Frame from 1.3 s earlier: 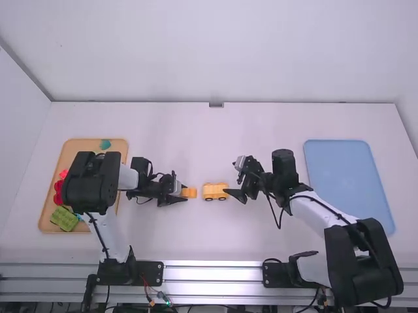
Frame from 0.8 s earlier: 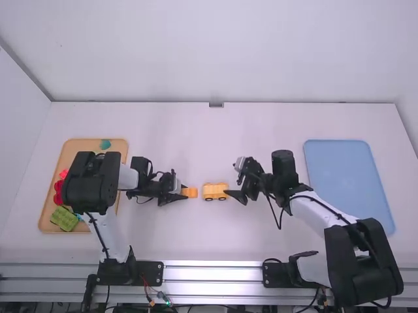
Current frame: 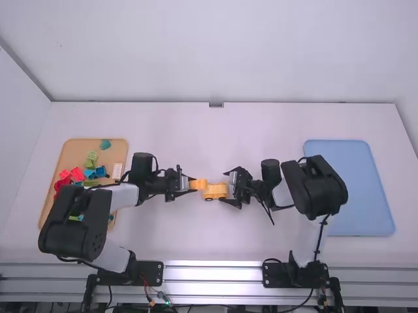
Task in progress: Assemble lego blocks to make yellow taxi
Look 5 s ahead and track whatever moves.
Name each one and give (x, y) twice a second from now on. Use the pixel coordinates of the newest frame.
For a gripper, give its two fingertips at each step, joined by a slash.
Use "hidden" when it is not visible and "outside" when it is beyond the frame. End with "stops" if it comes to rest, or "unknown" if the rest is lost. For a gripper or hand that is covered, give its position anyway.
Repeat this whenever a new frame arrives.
yellow lego brick: (198, 185) (204, 185) (211, 188) (212, 188) (212, 189) (213, 189) (214, 189) (214, 189) (214, 189) (218, 182) (253, 178)
yellow lego car base with wheels: (216, 192) (216, 192) (214, 192) (214, 193) (214, 193) (215, 193) (215, 193) (216, 192) (214, 192) (218, 185) (253, 181)
robot's left gripper: (197, 181)/(197, 189) (202, 182)/(203, 189) (210, 185)/(210, 192) (213, 186)/(213, 193) (212, 187)/(212, 194) (214, 189)/(214, 196) (215, 187)/(215, 195) (215, 187)/(215, 194) (212, 184)/(213, 197) (192, 153)/(201, 177) (160, 133)/(178, 151)
robot's right gripper: (220, 200)/(223, 175) (214, 202)/(214, 178) (212, 199)/(212, 186) (212, 199)/(213, 186) (213, 199)/(213, 186) (213, 200)/(214, 186) (214, 199)/(214, 186) (214, 199)/(214, 186) (213, 199)/(213, 185) (213, 196)/(214, 183) (267, 153)/(279, 145)

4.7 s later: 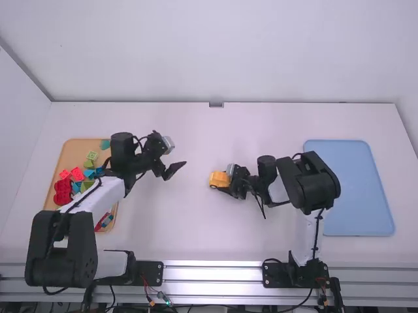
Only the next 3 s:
yellow lego brick: (220, 177) (276, 178) (331, 179) hidden hidden (342, 185) (342, 185)
yellow lego car base with wheels: (221, 181) (275, 181) (329, 182) hidden hidden (339, 188) (339, 188)
robot's left gripper: (170, 140)/(185, 161) (156, 132)/(175, 149) (154, 132)/(175, 147) (146, 126)/(170, 137) (128, 119)/(158, 132) (134, 152)/(156, 158) (129, 177)/(141, 177)
robot's right gripper: (220, 185)/(223, 172) (306, 159)/(321, 156) (336, 178)/(352, 183) (326, 172)/(353, 181) (315, 145)/(350, 150) (293, 159)/(318, 160) (291, 181)/(304, 181)

